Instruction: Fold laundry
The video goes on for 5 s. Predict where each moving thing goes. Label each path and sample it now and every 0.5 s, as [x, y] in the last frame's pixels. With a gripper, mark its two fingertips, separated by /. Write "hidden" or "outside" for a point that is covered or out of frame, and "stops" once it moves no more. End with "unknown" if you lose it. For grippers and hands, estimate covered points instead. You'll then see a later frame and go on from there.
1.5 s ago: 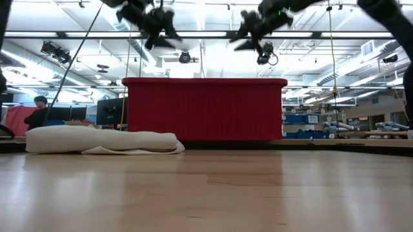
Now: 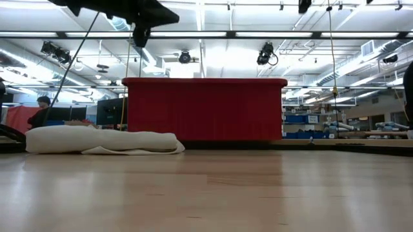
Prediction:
robot's left gripper: [179, 19]/[179, 19] [169, 20]/[169, 20] [130, 33]/[130, 33] [116, 35]/[115, 34] [113, 33]/[113, 33] [123, 49]/[123, 49] [121, 62]/[121, 62] [110, 52]/[109, 52] stops
robot's right gripper: outside outside [311, 2]/[311, 2] [308, 37]/[308, 37] [314, 42]/[314, 42] [320, 42]/[320, 42] [322, 58]/[322, 58] [323, 64]/[322, 66] stops

